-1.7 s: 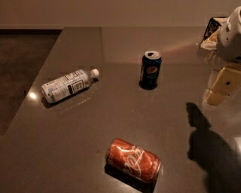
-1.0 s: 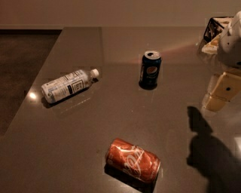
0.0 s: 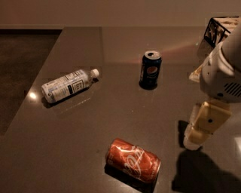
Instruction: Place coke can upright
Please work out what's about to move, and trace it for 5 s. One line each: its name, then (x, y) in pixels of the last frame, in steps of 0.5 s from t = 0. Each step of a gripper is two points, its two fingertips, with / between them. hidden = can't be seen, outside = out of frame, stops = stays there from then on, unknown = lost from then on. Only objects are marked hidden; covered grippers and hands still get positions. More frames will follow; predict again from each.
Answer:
red coke can: (133, 160) (133, 160) (133, 160) (133, 160) (133, 160) (133, 160) (133, 160) (133, 160) (133, 160) (134, 150) (136, 141)
robot gripper: (191, 146)/(191, 77) (177, 159)/(176, 89) (172, 163)/(171, 93) (170, 165)/(171, 96) (160, 177)/(165, 105) (149, 187)/(156, 113) (141, 191)/(150, 119) (133, 191)/(145, 125) (126, 191)/(140, 132) (132, 175)/(140, 131) (139, 156)/(140, 130)

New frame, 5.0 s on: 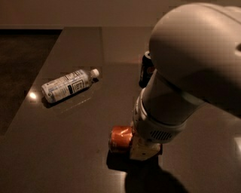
red coke can: (136, 141) (135, 125) (134, 109) (132, 97) (128, 94) (127, 82) (127, 75) (128, 72) (126, 72) (122, 71) (121, 70)
robot gripper: (139, 156)/(140, 130) (139, 139)/(135, 114) (139, 123)/(130, 98) (139, 111)/(125, 87) (138, 108)/(120, 83) (138, 95)/(118, 72) (139, 86)/(118, 66) (141, 80)/(118, 64) (139, 78)/(114, 67) (134, 73)/(109, 68) (133, 70)/(108, 69)

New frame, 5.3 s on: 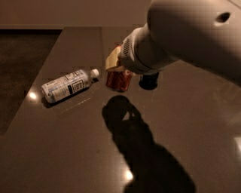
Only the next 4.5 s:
red coke can: (121, 69) (121, 70) (120, 75) (118, 82) (116, 88) (113, 90) (111, 91) (112, 93) (114, 94) (116, 95)
robot gripper: (133, 69)/(108, 69) (131, 67)/(109, 71) (129, 71)/(108, 77) (127, 77)/(107, 85) (125, 81)/(104, 92) (124, 82)/(103, 96) (122, 83)/(101, 99) (125, 83)/(100, 102) (130, 81)/(96, 106) (136, 79)/(92, 110)

